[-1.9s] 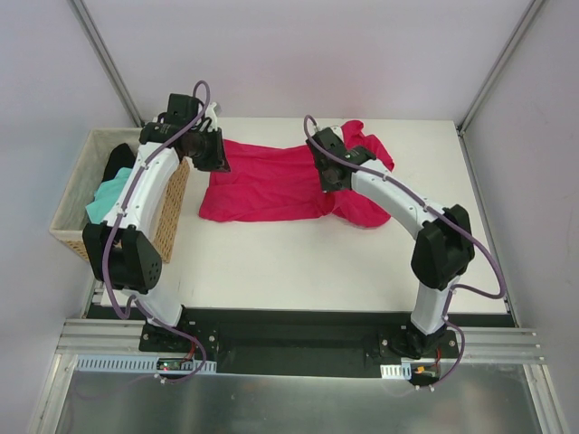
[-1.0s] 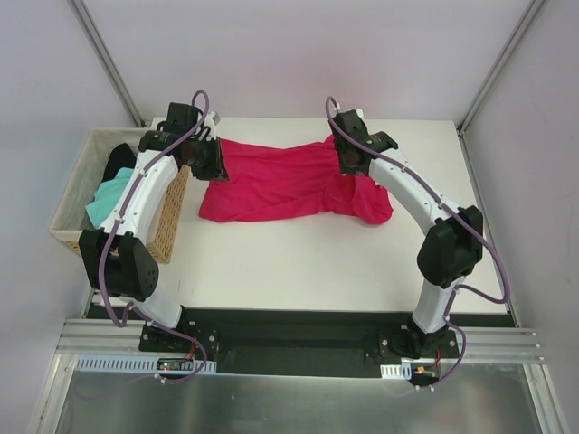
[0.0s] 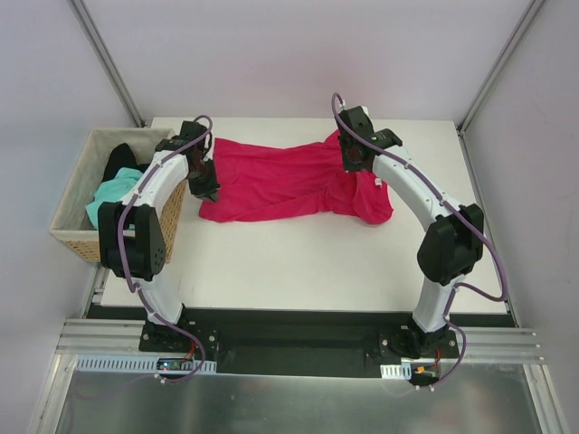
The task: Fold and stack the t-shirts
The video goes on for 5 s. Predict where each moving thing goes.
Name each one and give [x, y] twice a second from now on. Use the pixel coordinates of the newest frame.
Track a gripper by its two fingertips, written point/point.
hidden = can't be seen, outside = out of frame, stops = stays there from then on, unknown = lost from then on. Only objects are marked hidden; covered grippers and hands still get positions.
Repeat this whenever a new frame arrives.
robot's left gripper: [214, 199]/[217, 199] [202, 208]/[205, 208] [199, 216]/[202, 214] [198, 214]/[203, 212] [198, 216]/[205, 213] [203, 215]/[204, 215] [203, 208]/[204, 207] [201, 201]/[202, 201] [202, 202]/[203, 202] [206, 202]/[207, 201] [206, 170]/[207, 169]
robot's right gripper: [356, 166]/[356, 166] [356, 166]/[356, 166] [356, 166]/[356, 166] [353, 163]/[353, 163] [353, 163]/[353, 163] [353, 163]/[353, 163] [356, 168]/[356, 168] [360, 170]/[360, 170] [358, 181]/[358, 181] [363, 173]/[363, 173] [366, 162]/[366, 162]

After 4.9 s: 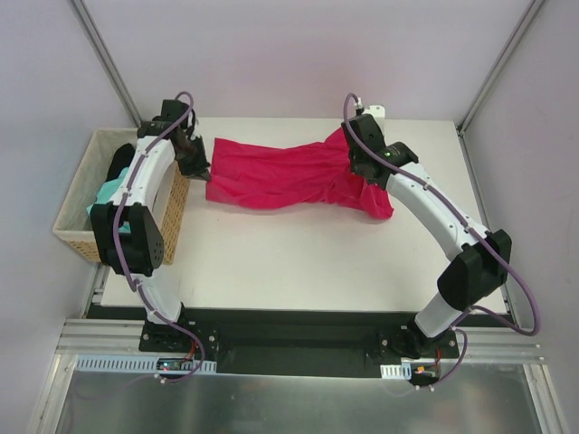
red t-shirt: [304, 173] [307, 168] [307, 169] [307, 168] [306, 169] [304, 172] [303, 175] [302, 177] [300, 182] [298, 188] [298, 191]
robot's left gripper: [209, 178]/[210, 178] [200, 155]/[201, 155] [196, 158]/[197, 157] [193, 164]/[194, 163] [190, 167]/[191, 167] [188, 168]/[189, 167] [187, 171]/[188, 170] [186, 172]/[187, 172] [183, 181]/[185, 181] [182, 184]/[183, 183] [180, 188]/[181, 188]
robot's right gripper: [366, 163]/[366, 163] [367, 159]/[367, 159] [374, 162]/[374, 162] [379, 167]/[379, 167] [379, 168]/[379, 168] [379, 177]/[379, 177] [380, 181]/[380, 181] [379, 186]/[379, 186] [383, 191]/[383, 191] [386, 200]/[386, 200] [382, 200]/[382, 200]

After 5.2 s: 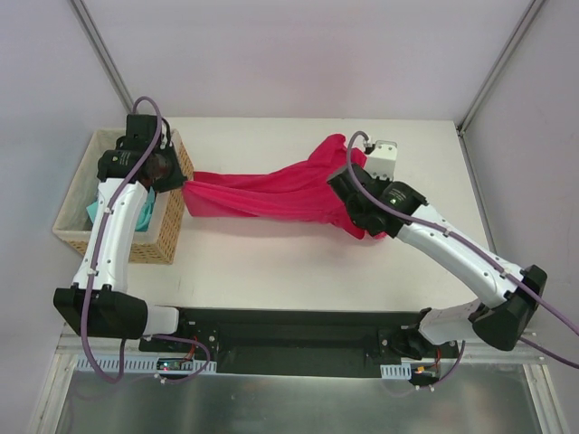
robot's left gripper: [181, 183]/[182, 183] [184, 168]/[185, 168] [189, 169]/[190, 169] [193, 166]/[194, 166] [193, 170]/[195, 170] [189, 173]/[200, 170] [188, 179]/[198, 176] [199, 206]/[209, 205] [199, 212]/[209, 210] [200, 208]/[209, 206] [201, 207]/[210, 206]
robot's right gripper: [373, 195]/[373, 195] [366, 178]/[366, 178] [369, 173]/[369, 173] [365, 170]/[365, 170] [360, 171]/[360, 171] [355, 169]/[369, 170] [369, 168]/[379, 169] [369, 201]/[379, 203] [364, 215]/[376, 217] [364, 213]/[376, 216] [369, 216]/[369, 216]

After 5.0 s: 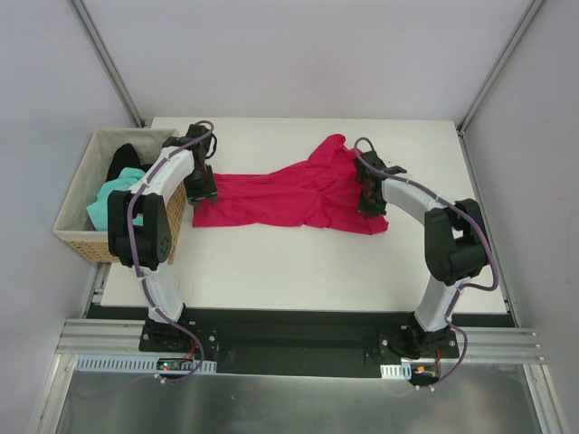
red t-shirt: [298, 193] [298, 193] [298, 193] [298, 193] [298, 193] [298, 193] [298, 193] [300, 193] [303, 196] [306, 199] [308, 201]
robot's left gripper: [201, 207]/[210, 206] [202, 211]/[209, 210] [195, 219]/[204, 218] [193, 223]/[199, 222] [196, 223]/[197, 223] [192, 224]/[202, 222] [196, 225]/[197, 225] [196, 220]/[196, 220] [192, 216]/[193, 216] [188, 224]/[189, 224] [187, 225]/[188, 225]
robot's right gripper: [369, 216]/[369, 216] [369, 215]/[369, 215] [370, 214]/[370, 214] [372, 213]/[372, 213] [372, 212]/[372, 212] [373, 211]/[373, 211] [374, 213]/[374, 213] [382, 212]/[382, 212] [391, 213]/[391, 213] [400, 213]/[400, 213] [404, 213]/[404, 213]

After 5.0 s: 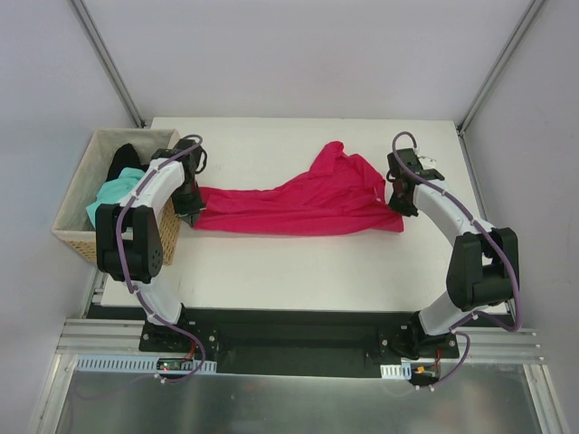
robot's left gripper: [187, 225]/[188, 225] [187, 226]/[188, 225] [187, 226]/[188, 226] [189, 229]/[190, 228] [188, 230]/[192, 229] [182, 217]/[199, 214] [197, 203]/[198, 202] [196, 196]/[197, 196] stops
robot's right gripper: [404, 213]/[404, 213] [400, 216]/[400, 216] [393, 218]/[393, 218] [391, 222]/[391, 222] [385, 221]/[394, 224] [385, 202]/[398, 206] [389, 197]/[389, 197] [373, 203]/[380, 205] [363, 209]/[366, 209] [362, 197]/[362, 197] [356, 190]/[356, 190]

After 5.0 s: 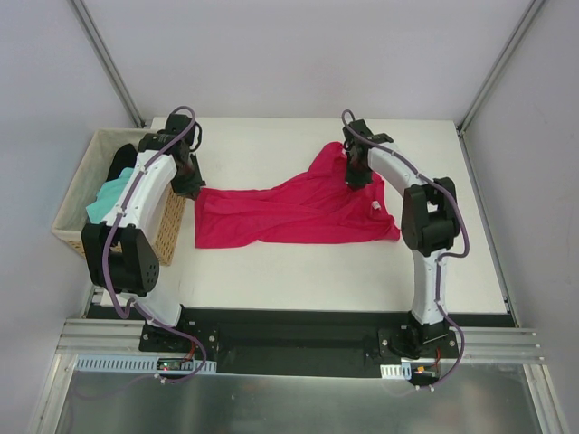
red t-shirt: [301, 207] [301, 207] [301, 207] [301, 207] [301, 207] [301, 207] [301, 207] [302, 206] [309, 200] [323, 192] [325, 192]
robot's left gripper: [193, 197]/[194, 197] [192, 199]/[193, 199] [192, 203]/[193, 202] [203, 203]/[204, 203] [216, 199]/[217, 199] [217, 190]/[218, 189] [214, 185]/[215, 185] [212, 183]/[213, 183] [210, 178]/[211, 178] [210, 180]/[211, 180] [216, 198]/[217, 198]
robot's right gripper: [354, 189]/[354, 189] [349, 180]/[349, 180] [353, 177]/[367, 178] [365, 182]/[365, 182] [352, 178]/[352, 178] [336, 184]/[336, 184] [333, 185]/[333, 185] [338, 184]/[338, 184] [346, 175]/[346, 175] [357, 162]/[366, 168] [372, 156]/[372, 156]

